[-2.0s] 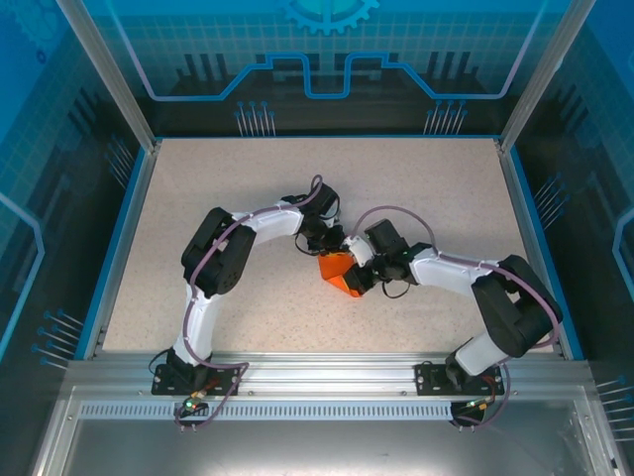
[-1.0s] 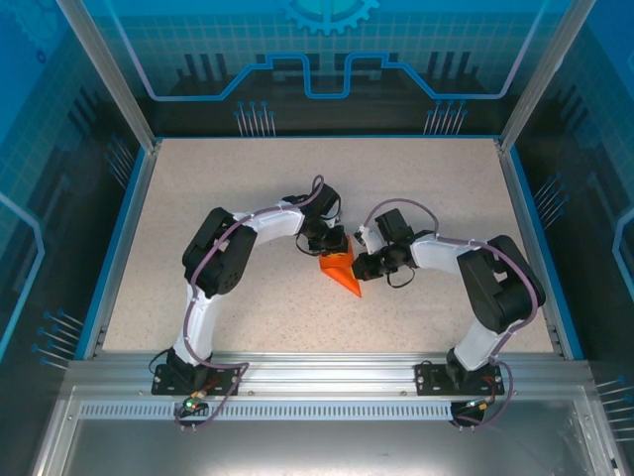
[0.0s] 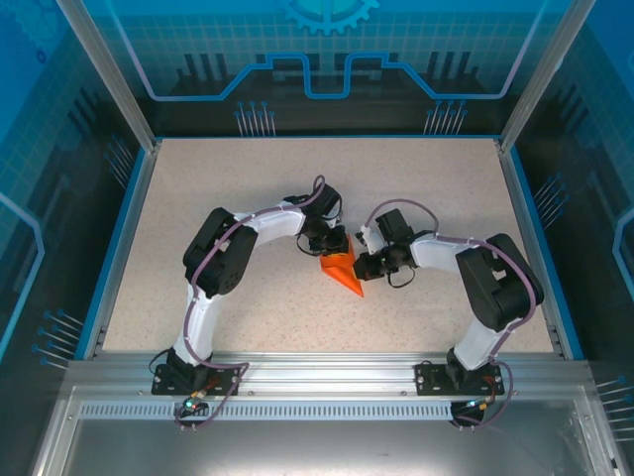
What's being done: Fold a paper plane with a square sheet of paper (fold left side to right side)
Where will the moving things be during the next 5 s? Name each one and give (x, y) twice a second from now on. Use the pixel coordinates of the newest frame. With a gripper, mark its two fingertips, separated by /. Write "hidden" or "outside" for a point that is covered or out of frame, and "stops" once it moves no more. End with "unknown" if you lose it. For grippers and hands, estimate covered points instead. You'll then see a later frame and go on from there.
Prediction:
robot's left gripper: (341, 255)/(345, 254) (341, 255)/(345, 254) (341, 255)/(345, 254) (332, 251)/(341, 250) (335, 260)/(342, 259) (338, 274)/(344, 273) stops
robot's right gripper: (355, 274)/(355, 274) (356, 271)/(356, 271) (357, 273)/(357, 273) (357, 273)/(357, 273) (357, 273)/(357, 273) (357, 273)/(357, 273) (357, 273)/(357, 273) (359, 269)/(366, 268) (353, 282)/(359, 282) (353, 293)/(358, 293) (359, 297)/(363, 298)

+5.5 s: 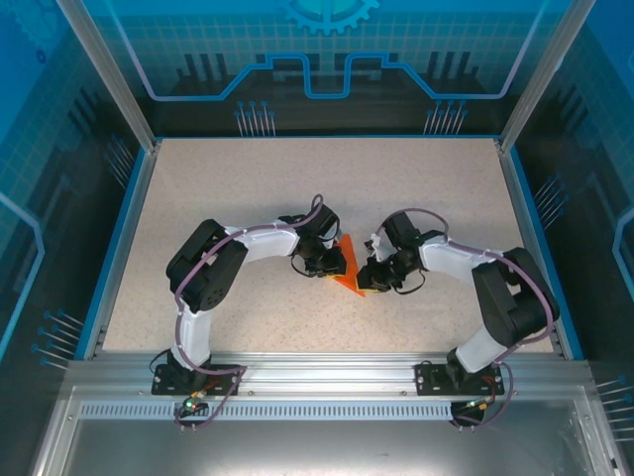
robot's left gripper: (337, 276)/(342, 275) (337, 275)/(343, 275) (342, 268)/(348, 268) (350, 280)/(354, 280) (348, 286)/(351, 285) (337, 279)/(340, 278) (309, 259)/(313, 259) (338, 273)/(342, 273) stops

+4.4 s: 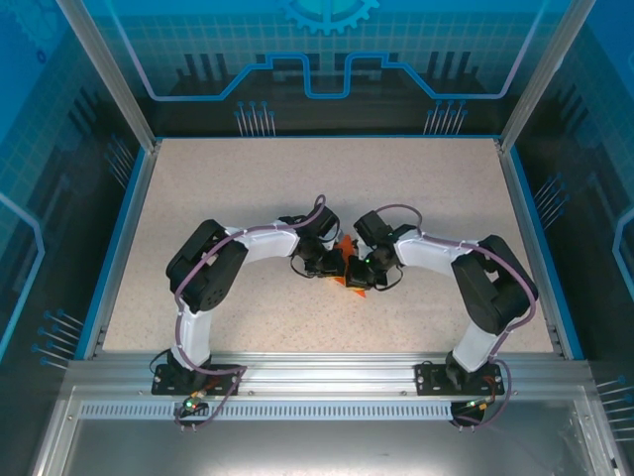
robot's left gripper: (338, 277)/(341, 277) (337, 277)/(341, 277) (339, 278)/(342, 278) (339, 278)/(343, 278) (345, 272)/(350, 272) (349, 286)/(353, 287) (348, 286)/(352, 286) (348, 286)/(352, 286) (346, 284)/(352, 284) (309, 252)/(324, 250) (298, 265)/(314, 261)
robot's right gripper: (349, 287)/(349, 287) (351, 289)/(351, 289) (366, 295)/(366, 295) (373, 297)/(373, 297) (373, 297)/(373, 297) (373, 297)/(373, 297) (375, 298)/(375, 298) (383, 301)/(384, 302) (389, 301)/(398, 303) (361, 284)/(389, 283) (350, 299)/(382, 295)

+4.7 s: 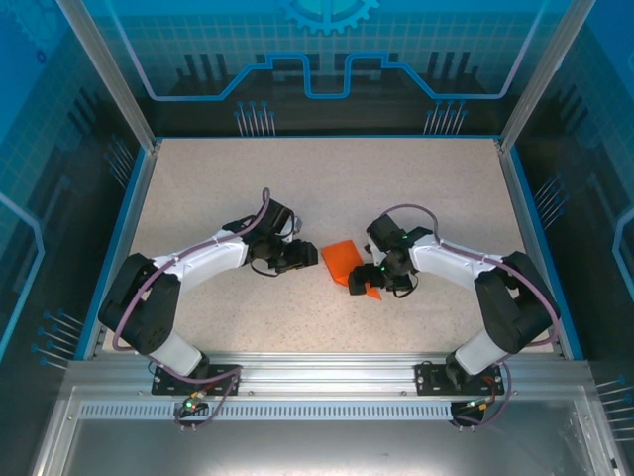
robot's left gripper: (300, 266)/(315, 262) (298, 264)/(313, 260) (302, 264)/(316, 259) (312, 273)/(326, 267) (319, 275)/(334, 270) (323, 273)/(337, 268) (333, 271)/(340, 268) (333, 270)/(339, 268) (334, 268)/(340, 266) (331, 270)/(337, 268) (315, 257)/(330, 252)
robot's right gripper: (356, 291)/(388, 289) (344, 303)/(376, 298) (338, 299)/(368, 294) (349, 274)/(367, 273) (352, 276)/(359, 275) (358, 274)/(361, 273) (359, 271)/(368, 271) (356, 294)/(369, 287) (347, 297)/(360, 287) (351, 293)/(358, 288) (352, 293)/(353, 293)

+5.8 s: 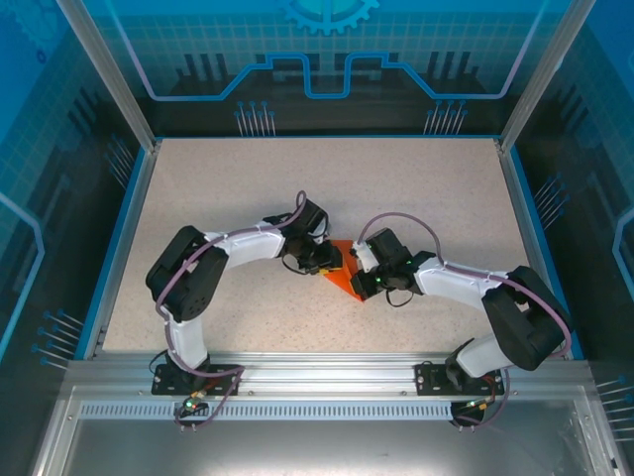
robot's left gripper: (331, 270)/(340, 268) (335, 272)/(344, 269) (336, 272)/(344, 269) (336, 272)/(344, 269) (336, 272)/(344, 269) (336, 272)/(344, 269) (336, 272)/(345, 269) (336, 272)/(345, 269) (346, 252)/(355, 250) (347, 260)/(356, 257) (344, 264)/(352, 261)
robot's right gripper: (354, 285)/(354, 285) (353, 287)/(356, 286) (359, 269)/(367, 269) (351, 266)/(356, 268) (353, 267)/(353, 267) (357, 265)/(357, 265) stops

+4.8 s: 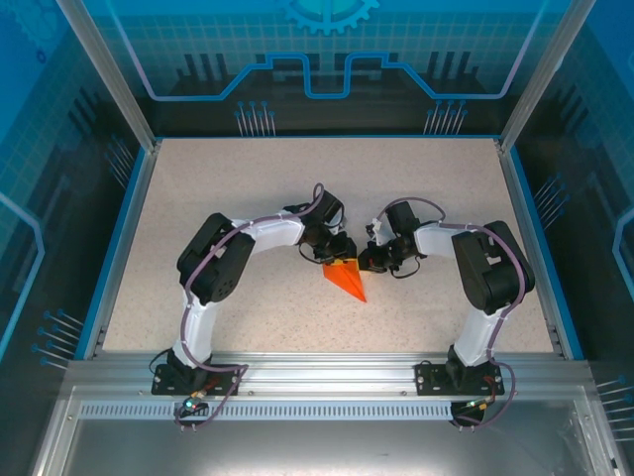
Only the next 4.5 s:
robot's right gripper: (358, 269)/(358, 269) (358, 264)/(365, 266) (350, 278)/(356, 279) (351, 288)/(358, 289) (353, 292)/(360, 293) (357, 297)/(364, 298) (365, 305)/(369, 306) (371, 316)/(375, 316) (360, 293)/(363, 293) (354, 289)/(358, 290)

